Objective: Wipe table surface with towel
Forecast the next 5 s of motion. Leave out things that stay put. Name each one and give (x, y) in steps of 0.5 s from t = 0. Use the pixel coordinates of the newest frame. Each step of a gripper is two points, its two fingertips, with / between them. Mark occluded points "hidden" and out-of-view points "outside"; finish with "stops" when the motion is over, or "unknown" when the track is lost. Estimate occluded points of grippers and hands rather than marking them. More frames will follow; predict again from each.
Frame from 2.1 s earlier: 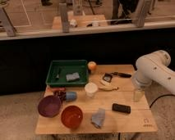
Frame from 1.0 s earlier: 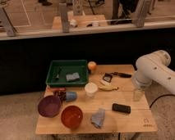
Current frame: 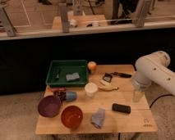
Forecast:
blue-grey towel: (98, 118) (98, 118) (98, 118) (98, 118) (98, 118) (98, 118) (96, 118) (95, 118) (101, 120) (107, 124) (109, 125)
robot's right gripper: (135, 102)/(130, 82) (123, 116)/(113, 96) (115, 128)/(104, 108) (111, 127)/(99, 108) (103, 121)/(91, 105) (103, 121)/(92, 105) (100, 118)/(95, 111) (97, 115)/(97, 114) (101, 115)/(101, 114) (111, 123)/(110, 121) (111, 123)/(111, 122)

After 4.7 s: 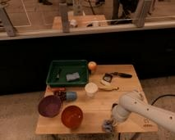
blue-grey towel: (108, 126) (109, 125) (104, 114) (97, 111) (95, 120) (102, 128) (107, 124) (100, 118) (94, 118) (95, 124) (98, 124)
robot's right gripper: (111, 123)/(110, 122) (112, 122)/(111, 121) (108, 110)/(108, 109) (100, 107)/(99, 106) (97, 117)/(96, 116) (103, 125)/(103, 124) (112, 123)/(111, 121) (106, 113)/(105, 111) (95, 114)/(94, 113) (98, 122)/(97, 121) (100, 123)/(99, 121)

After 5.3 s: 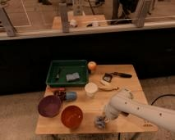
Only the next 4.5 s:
blue-grey towel: (100, 122) (99, 117) (98, 112) (96, 114) (98, 127) (104, 126) (109, 125) (104, 123) (98, 120) (93, 117)
robot's right gripper: (103, 120)/(102, 119) (105, 119)/(104, 118) (101, 110)/(101, 109) (99, 111)/(98, 110) (101, 123)/(100, 122) (111, 124)/(110, 123) (112, 123)/(112, 121) (109, 114)/(109, 113) (101, 108)/(101, 107) (97, 115)/(96, 114)

